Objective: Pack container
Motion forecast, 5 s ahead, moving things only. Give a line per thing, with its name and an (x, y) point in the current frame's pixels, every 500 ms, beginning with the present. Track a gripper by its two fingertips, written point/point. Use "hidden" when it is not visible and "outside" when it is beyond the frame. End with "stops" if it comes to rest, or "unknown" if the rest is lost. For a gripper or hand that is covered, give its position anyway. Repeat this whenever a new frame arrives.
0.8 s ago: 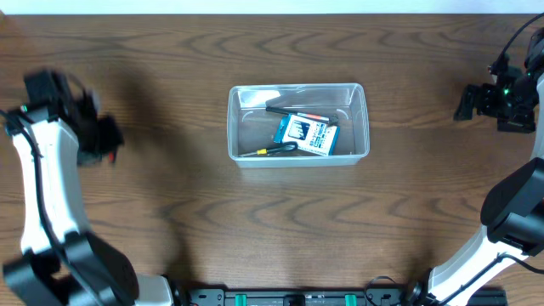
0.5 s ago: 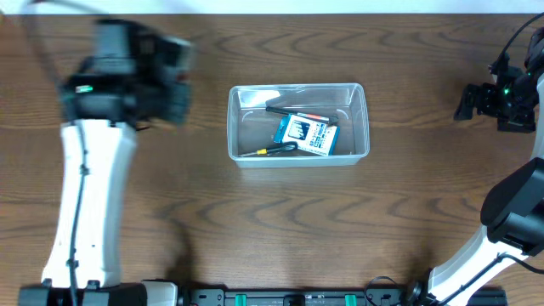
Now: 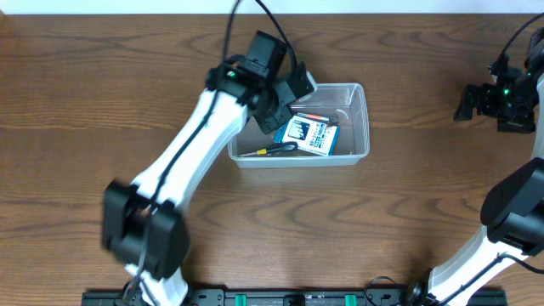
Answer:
robot's left gripper: (280, 110)/(280, 111) (259, 117)/(268, 130) (254, 108)/(270, 133) (159, 75)/(204, 99) (118, 125)/(175, 139) (132, 188)/(182, 200) stops
robot's right gripper: (456, 118)/(499, 128) (456, 119)/(499, 130) (453, 117)/(496, 127) (385, 78)/(428, 69) (419, 97)/(476, 86) (410, 170)/(462, 167) (408, 193)/(458, 191) (412, 197)/(464, 195) (400, 174)/(451, 168) (395, 171)/(444, 168) (396, 171)/(444, 168)

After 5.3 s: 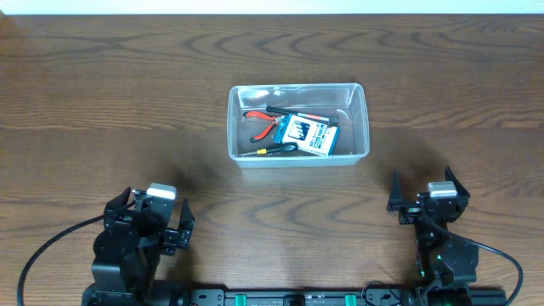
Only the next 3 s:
robot's left gripper: (132, 188)/(182, 200) (143, 192)/(194, 204) (167, 163)/(214, 176) (173, 168)/(217, 181) stops

